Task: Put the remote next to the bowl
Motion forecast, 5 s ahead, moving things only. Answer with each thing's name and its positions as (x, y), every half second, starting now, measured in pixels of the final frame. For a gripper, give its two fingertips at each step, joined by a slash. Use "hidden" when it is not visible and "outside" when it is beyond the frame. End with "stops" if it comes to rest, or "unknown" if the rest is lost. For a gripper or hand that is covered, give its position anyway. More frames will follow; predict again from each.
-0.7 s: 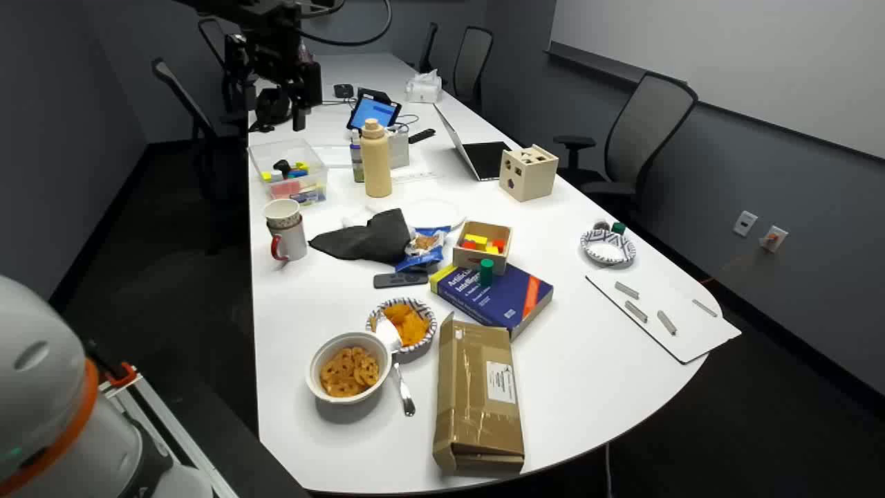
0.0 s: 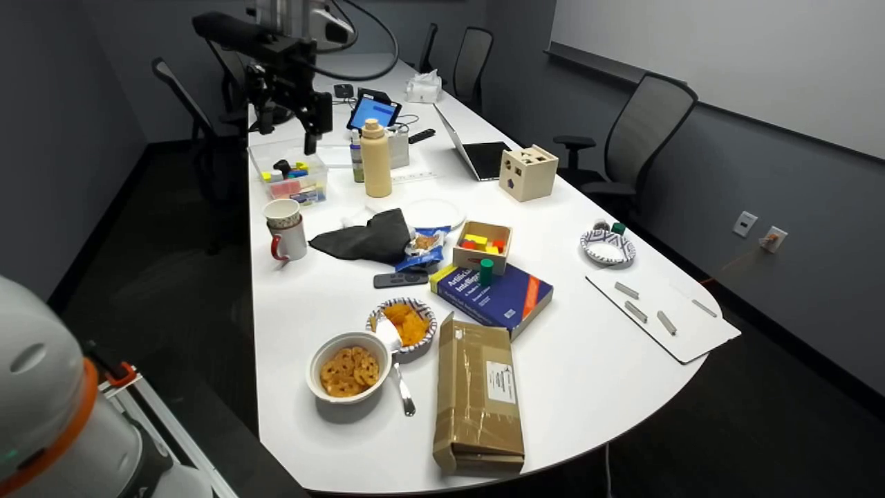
dark gray remote control: (401, 279) (401, 279) (401, 279) (401, 279) (401, 279) (401, 279) (401, 278) (392, 277) (366, 278) (342, 292) (319, 311)
gripper: (311, 155)/(270, 137) (352, 227)/(323, 207) (372, 264)/(349, 242) (388, 283)/(369, 260) (395, 289)/(379, 266) (394, 291)/(382, 272) (394, 289)/(385, 276) (388, 289)/(380, 276) (359, 286)/(351, 274) (332, 303)/(323, 291) (312, 322)/(302, 310)

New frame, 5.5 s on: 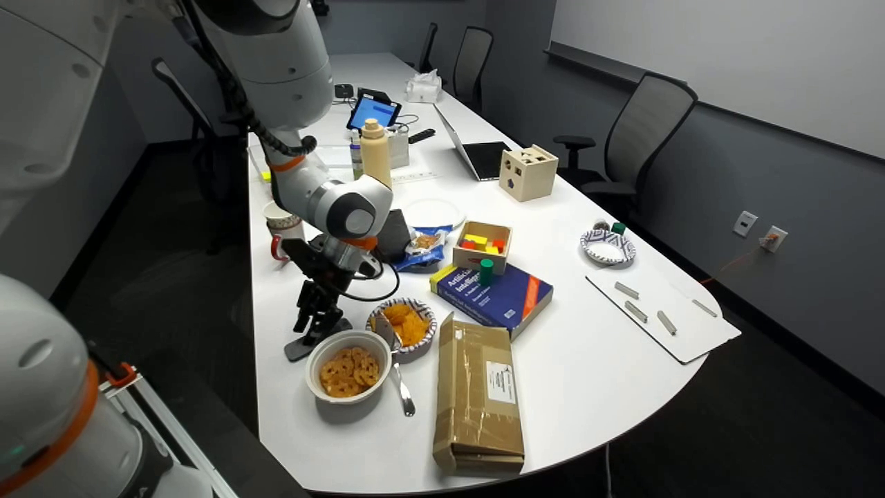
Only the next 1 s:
gripper: (308, 344)/(298, 331) (312, 347)/(295, 326) (320, 302)/(299, 282)

